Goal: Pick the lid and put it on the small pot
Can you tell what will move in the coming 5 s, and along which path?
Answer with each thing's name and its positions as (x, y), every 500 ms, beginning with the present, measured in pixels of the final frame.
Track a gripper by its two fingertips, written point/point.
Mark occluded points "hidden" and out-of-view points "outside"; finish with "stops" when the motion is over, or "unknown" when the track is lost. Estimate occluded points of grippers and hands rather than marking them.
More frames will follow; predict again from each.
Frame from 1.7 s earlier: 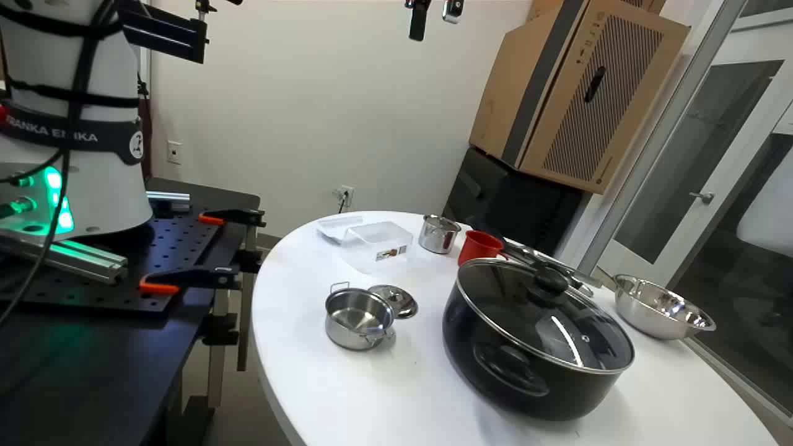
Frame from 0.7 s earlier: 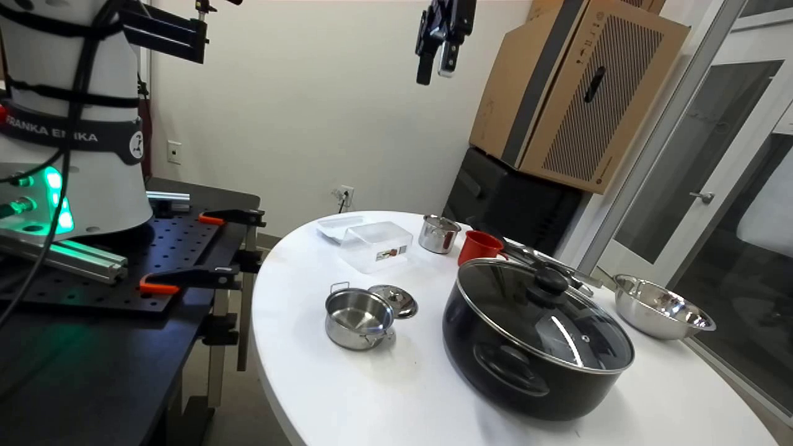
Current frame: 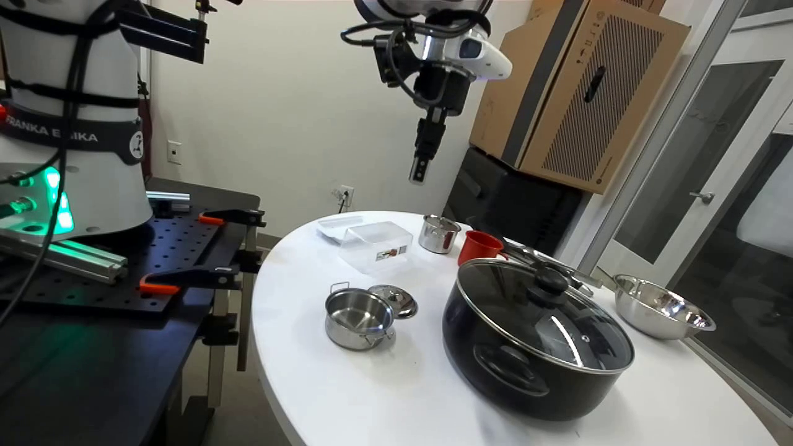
gripper: (419, 185)/(417, 183) (414, 205)/(416, 204) (415, 205)/(417, 204) (420, 236)/(422, 226) (399, 271)/(402, 256) (399, 275)/(402, 260) (393, 287)/(394, 270) (396, 300)/(399, 280) (399, 306)/(402, 286) stops

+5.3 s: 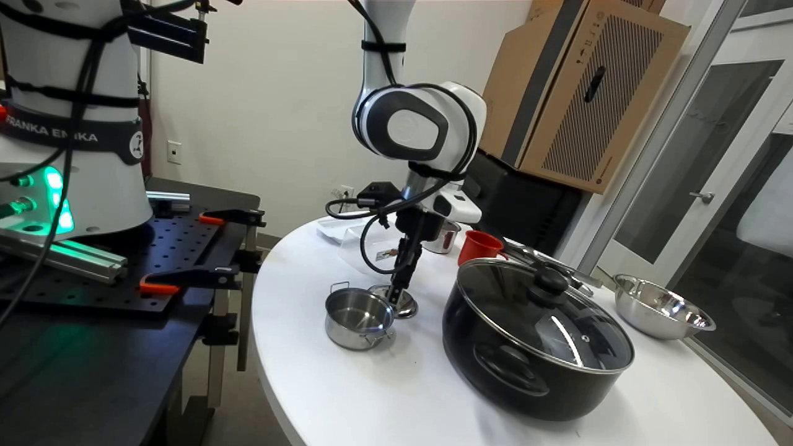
small steel lid: (392, 301) (393, 299) (391, 295) (380, 293) (368, 291) (357, 289) (357, 294) (358, 300) stops
gripper: (393, 303)/(396, 283) (393, 296)/(394, 288) (393, 293)/(394, 288) (403, 272)/(403, 267) (388, 265)/(389, 260) (357, 284)/(360, 278) (353, 286)/(356, 281) (355, 291)/(359, 286) (358, 303)/(362, 297) stops

